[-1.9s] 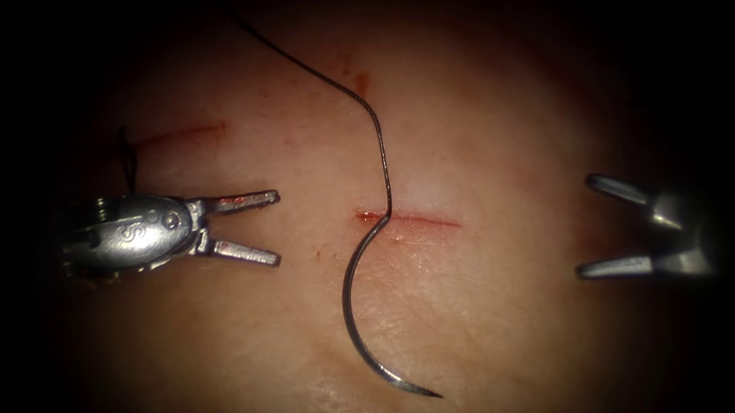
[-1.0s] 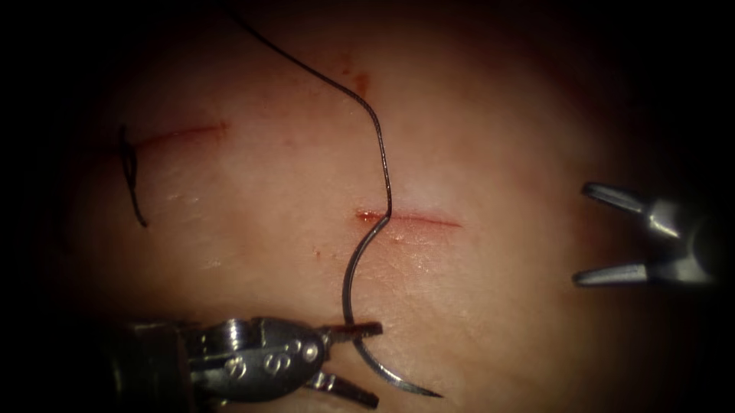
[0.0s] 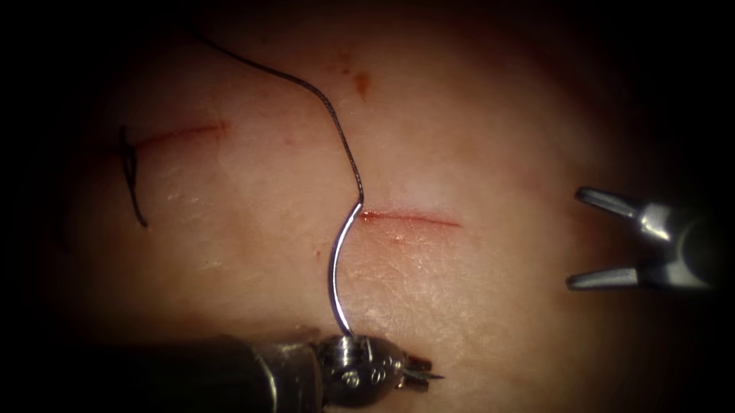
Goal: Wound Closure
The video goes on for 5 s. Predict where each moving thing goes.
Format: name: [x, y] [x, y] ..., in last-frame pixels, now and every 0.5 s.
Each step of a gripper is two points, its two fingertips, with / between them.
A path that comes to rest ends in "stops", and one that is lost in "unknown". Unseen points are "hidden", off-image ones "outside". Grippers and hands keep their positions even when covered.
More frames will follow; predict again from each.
curved suture needle: [355, 307] [330, 289] [324, 253] [325, 231] [333, 235] [338, 242] [342, 252] [357, 257] [419, 196] [435, 131] [434, 117]
black suture thread: [311, 88] [286, 65] [302, 56] [324, 51] [336, 53] [343, 56] [347, 61] [365, 64] [457, 46] [470, 32] [445, 32]
left gripper: [431, 366]/[428, 384] [411, 352]/[408, 372] [393, 341]/[385, 366] [377, 342]/[367, 369] [377, 349]/[367, 377] [378, 358]/[358, 386] [376, 372]/[331, 401] [378, 341]/[287, 411] [367, 314]/[308, 411] [365, 257]/[362, 287] [388, 249]/[387, 265]
right gripper: [577, 193]/[567, 282] [579, 195]/[568, 283] [480, 160]/[472, 237] [402, 143]/[393, 202] [356, 154]/[346, 201] [326, 164]/[318, 202] [319, 173]/[315, 199] [325, 172]/[324, 190] [403, 101]/[400, 125] [424, 41]/[417, 69] [420, 34]/[413, 62]

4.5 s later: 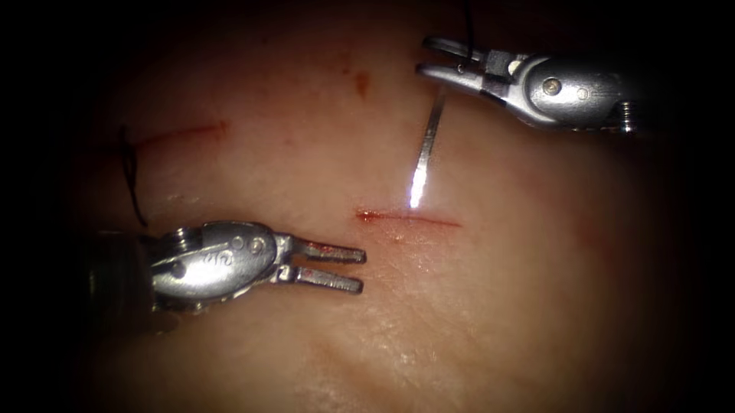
curved suture needle: [435, 131] [434, 117] [424, 119] [418, 118] [416, 128] [413, 144] [410, 160] [407, 177] [404, 180] [408, 165] [409, 158]
black suture thread: [470, 32] [445, 32] [416, 39] [402, 43] [378, 63] [362, 82] [350, 99] [338, 117] [333, 120] [357, 88] [381, 60]
left gripper: [365, 257]/[362, 287] [388, 249]/[387, 265] [404, 245]/[404, 256] [411, 245]/[411, 256] [406, 246]/[406, 257] [401, 248]/[401, 258] [397, 249]/[397, 260] stops
right gripper: [424, 41]/[417, 69] [420, 34]/[413, 62] [407, 42]/[400, 71] [401, 45]/[393, 75] [391, 64]/[385, 91] [385, 86]/[381, 112] [381, 108]/[377, 134] [376, 130]/[374, 155] [373, 136]/[370, 164] [381, 110]/[376, 139] [384, 83]/[378, 115]

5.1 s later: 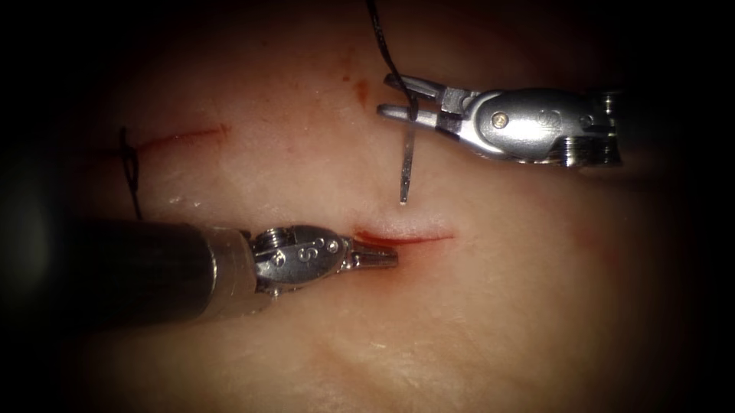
curved suture needle: [409, 157] [401, 168] [400, 162] [401, 173] [407, 171] [401, 201] [399, 214] [403, 204] [404, 194] [403, 192] [398, 195]
black suture thread: [386, 55] [361, 62] [386, 45] [373, 53] [399, 50] [384, 64] [376, 69] [393, 62] [397, 56] [394, 53] [386, 49]
left gripper: [397, 254]/[397, 264] [392, 256]/[392, 265] [389, 256]/[389, 265] stops
right gripper: [385, 78]/[378, 110] [371, 88]/[364, 124] [373, 71]/[365, 104] [372, 86]/[363, 118] [388, 84]/[377, 112] [380, 124]/[371, 150] [374, 143]/[368, 168] [381, 133]/[376, 154] [382, 117]/[380, 138] [381, 111]/[377, 133] [371, 121]/[368, 139]

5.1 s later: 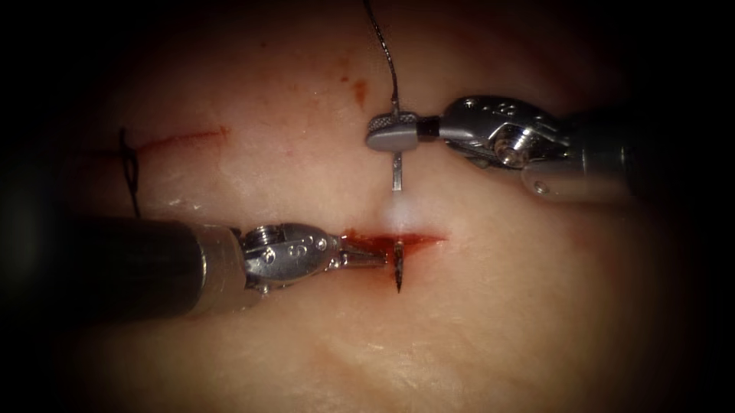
curved suture needle: [397, 196] [400, 220] [403, 244] [403, 235] [406, 230] [409, 224] [408, 223] [408, 222] [406, 219] [403, 230] [411, 303]
black suture thread: [385, 48] [385, 60] [386, 71] [401, 63] [393, 61] [395, 60] [398, 59] [402, 59] [395, 59] [384, 67] [374, 100]
left gripper: [385, 256]/[385, 265] [386, 258]/[386, 268] [387, 261]/[387, 270] [384, 263]/[385, 275] [392, 268]/[396, 298] [411, 281]/[414, 338] [415, 267]/[419, 333] [419, 254]/[423, 327] [429, 260]/[431, 310] [435, 285]/[435, 311] [433, 364]/[430, 380]
right gripper: [369, 124]/[366, 141] [373, 149]/[367, 174] [377, 174]/[368, 207] [424, 183]/[420, 226] [487, 179]/[487, 224] [484, 182]/[484, 227] [475, 185]/[474, 232] [467, 189]/[464, 237] [467, 189]/[464, 236] [473, 189]/[470, 237] [485, 195]/[483, 243]

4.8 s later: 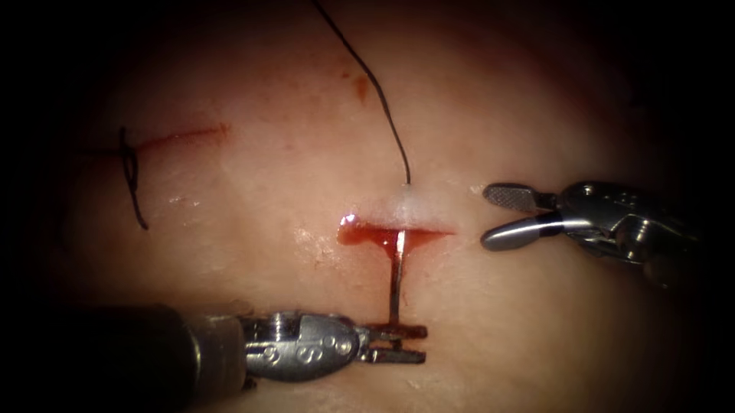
curved suture needle: [399, 272] [431, 349] [395, 171] [403, 168] [424, 195] [443, 218] [448, 223] [445, 223] [454, 235] [465, 252] [468, 260]
black suture thread: [377, 87] [370, 118] [389, 112] [395, 110] [402, 116] [406, 124] [407, 125] [406, 125] [409, 129] [413, 134] [415, 137]
left gripper: [426, 332]/[425, 358] [443, 411]/[439, 411] [426, 234]/[425, 266] [438, 236]/[439, 266] [456, 267]/[456, 297] [475, 297]/[474, 327] [481, 304]/[479, 333] [478, 302]/[477, 333] [447, 281]/[446, 304] [409, 255]/[407, 268] [405, 231]/[403, 240]
right gripper: [482, 193]/[481, 241] [488, 198]/[485, 245] [508, 181]/[503, 225] [494, 170]/[492, 201] [454, 175]/[452, 200] [439, 192]/[435, 217] [436, 194]/[432, 219] [428, 197]/[426, 211] [437, 193]/[436, 207] [450, 188]/[449, 205] [454, 185]/[454, 205]

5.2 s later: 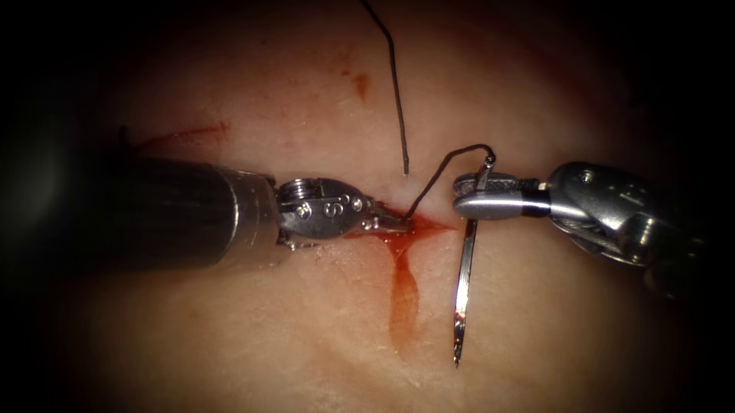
curved suture needle: [467, 260] [469, 257] [461, 229] [454, 201] [438, 181] [419, 164] [404, 180] [392, 198] [382, 212] [392, 202] [396, 194]
black suture thread: [415, 137] [415, 137] [410, 128] [405, 120] [401, 118] [396, 117] [389, 120] [384, 123] [382, 129] [383, 123] [385, 121]
left gripper: [412, 223]/[410, 232] [403, 221]/[399, 229] [406, 222]/[392, 230] [408, 222]/[386, 232] [406, 224]/[381, 233] [402, 227]/[376, 234] [391, 228]/[372, 235] [383, 228]/[369, 237] [373, 228]/[359, 247] [355, 235]/[347, 289] [350, 260]/[348, 319]
right gripper: [454, 185]/[454, 205] [457, 181]/[456, 202] [452, 152]/[450, 173] [447, 122]/[443, 143] [430, 104]/[427, 126] [411, 89]/[407, 112] [392, 110]/[388, 134] [375, 135]/[372, 159] [353, 161]/[353, 186] [363, 146]/[363, 171] [370, 132]/[369, 157]

